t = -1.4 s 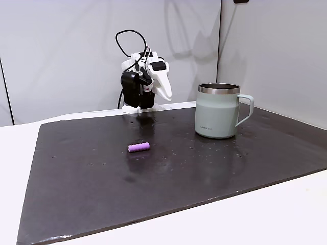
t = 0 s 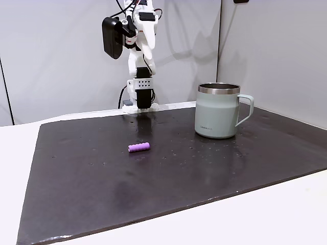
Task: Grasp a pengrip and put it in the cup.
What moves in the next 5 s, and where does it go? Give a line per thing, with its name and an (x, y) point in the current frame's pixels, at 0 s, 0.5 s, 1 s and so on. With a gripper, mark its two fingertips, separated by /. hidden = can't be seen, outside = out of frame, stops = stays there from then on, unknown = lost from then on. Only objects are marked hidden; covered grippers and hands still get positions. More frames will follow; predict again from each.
purple pen grip: (139, 148) (139, 148) (139, 148) (139, 148) (139, 148) (138, 144) (136, 137) (134, 130) (148, 102) (166, 68) (190, 51)
white robot gripper: (152, 49)/(150, 59) (147, 73)/(143, 79) (142, 98)/(136, 99) (141, 126)/(134, 122) (143, 137)/(136, 132) (141, 139)/(135, 134) (137, 136)/(133, 131) (133, 133)/(130, 129) (147, 104)/(144, 101) (165, 69)/(162, 67) (190, 52)/(185, 51)

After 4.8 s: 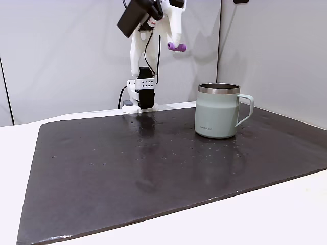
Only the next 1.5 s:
purple pen grip: (177, 47) (203, 57) (214, 63) hidden
white robot gripper: (176, 47)/(173, 46) (204, 58)/(199, 57) (227, 58)/(211, 65) (244, 49)/(213, 67)

